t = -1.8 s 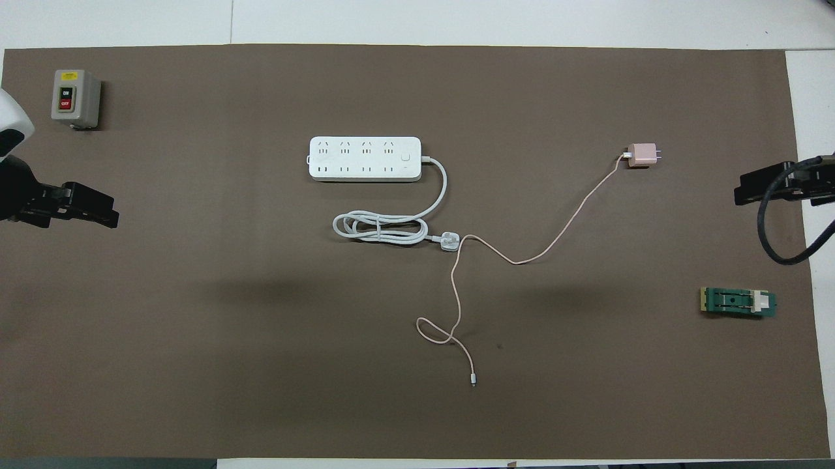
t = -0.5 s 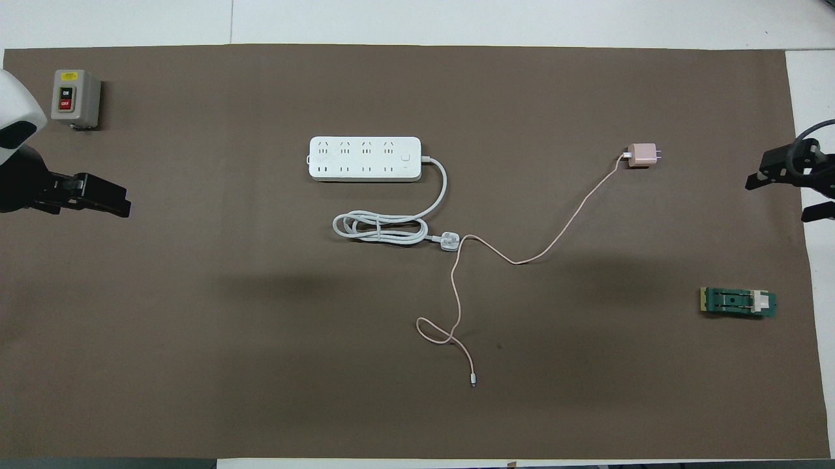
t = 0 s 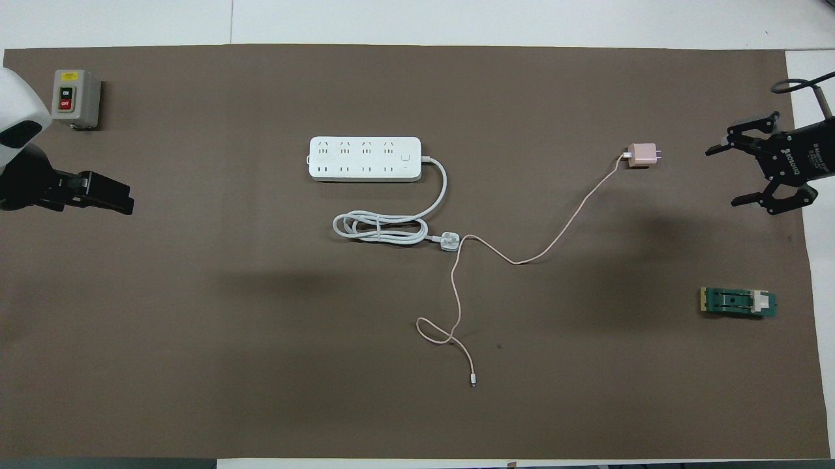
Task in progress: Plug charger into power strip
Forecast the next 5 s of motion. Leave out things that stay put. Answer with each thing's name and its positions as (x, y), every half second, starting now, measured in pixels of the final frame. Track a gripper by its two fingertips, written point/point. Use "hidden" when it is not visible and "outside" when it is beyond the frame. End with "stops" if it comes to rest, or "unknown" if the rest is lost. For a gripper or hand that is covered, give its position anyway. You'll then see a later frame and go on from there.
pink charger with cable: (642, 155) (642, 155) (642, 155) (639, 153) (639, 152) (639, 152) (638, 150) (637, 147) (608, 132) (540, 128) (454, 132)
robot's left gripper: (126, 206)/(61, 203) (135, 203)/(69, 199) (197, 199)/(145, 201) (243, 169)/(210, 183) (252, 155)/(228, 172) (264, 162)/(252, 178) (274, 152)/(272, 175) (281, 165)/(281, 185) (272, 168)/(280, 186) (299, 194)/(306, 202) (239, 179)/(261, 189)
robot's right gripper: (734, 199)/(710, 153) (696, 198)/(678, 154) (671, 196)/(655, 154) (671, 177)/(658, 134) (657, 173)/(645, 131) (647, 166)/(637, 124) (643, 165)/(635, 126) (636, 159)/(632, 136) (606, 147)/(601, 123) (551, 142)/(543, 114) (453, 150)/(447, 121)

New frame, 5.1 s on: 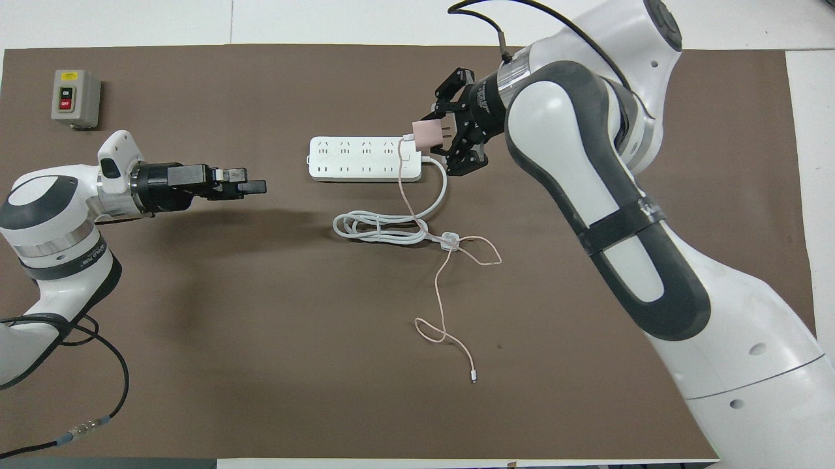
pink charger with cable: (428, 134) (372, 147) (354, 156) (352, 158) (352, 158) (352, 157) (351, 156) (318, 145) (282, 148) (271, 159) (271, 157)
robot's left gripper: (245, 175)/(263, 185) (300, 167)/(314, 178) (324, 163)/(337, 182) (345, 156)/(354, 175) (354, 151)/(362, 170) (359, 153)/(363, 162) (358, 154)/(361, 162) (327, 146)/(328, 152) (293, 157)/(287, 155) (269, 171)/(259, 162) (275, 170)/(266, 155)
robot's right gripper: (431, 153)/(426, 123) (372, 163)/(369, 133) (357, 174)/(354, 144) (357, 174)/(354, 144) (357, 174)/(355, 144) (357, 174)/(355, 144) (356, 174)/(354, 144) (373, 174)/(372, 120) (427, 143)/(429, 84) (514, 134)/(508, 69) (610, 144)/(579, 85)

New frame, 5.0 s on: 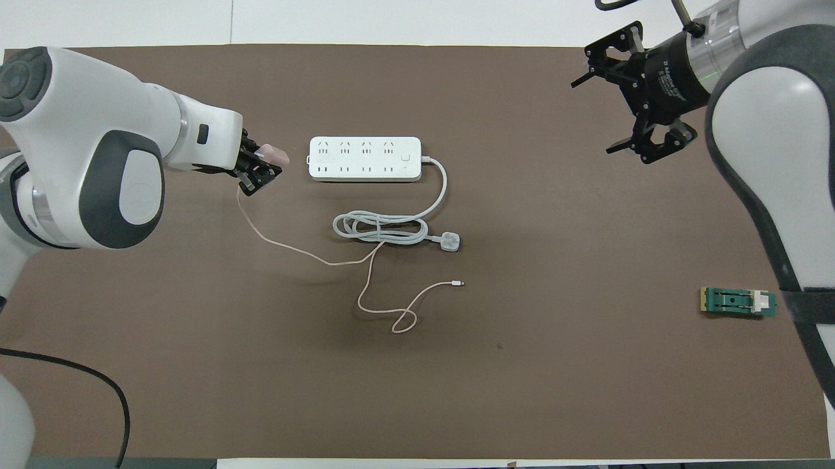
robot's left gripper: (275, 170)/(266, 156) (283, 158)/(278, 142) (320, 165)/(317, 149) (310, 164)/(308, 149) (313, 169)/(311, 153) (315, 168)/(313, 152) (317, 171)/(315, 156) stops
robot's right gripper: (610, 144)/(578, 85) (701, 143)/(641, 111) (789, 130)/(711, 131) (796, 184)/(718, 186) (785, 217)/(709, 219) (787, 217)/(712, 220) (790, 217)/(714, 219) stops

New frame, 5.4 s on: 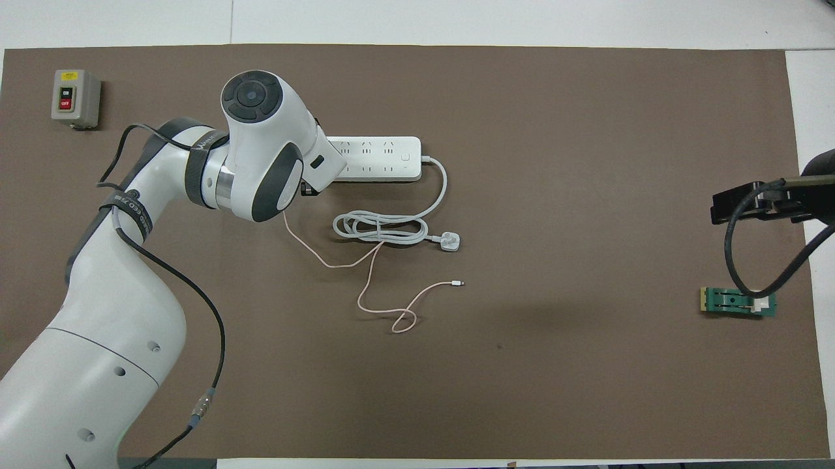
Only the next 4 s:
robot's left gripper: (321, 178)/(321, 160) (319, 185)/(316, 140) (311, 194)/(295, 147) (215, 214)/(171, 184) (162, 215)/(103, 205) (142, 212)/(77, 208) (116, 221)/(49, 224) (114, 231)/(46, 235) (120, 231)/(52, 234)

